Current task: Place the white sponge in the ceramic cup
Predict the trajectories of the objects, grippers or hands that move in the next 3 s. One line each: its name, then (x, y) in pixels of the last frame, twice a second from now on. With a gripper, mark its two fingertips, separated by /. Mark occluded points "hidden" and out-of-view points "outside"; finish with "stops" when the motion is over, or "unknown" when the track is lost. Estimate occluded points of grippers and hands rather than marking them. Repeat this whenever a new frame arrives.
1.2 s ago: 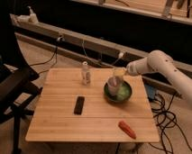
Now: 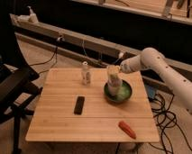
white sponge: (113, 78) (113, 80) (114, 80) (113, 81) (114, 81) (114, 82) (115, 82)
robot's right gripper: (109, 72)/(114, 71) (108, 74)/(114, 73) (108, 74)/(114, 73) (109, 75)/(112, 74) (106, 75)/(114, 73) (105, 74)/(118, 71) (106, 73)/(119, 70)

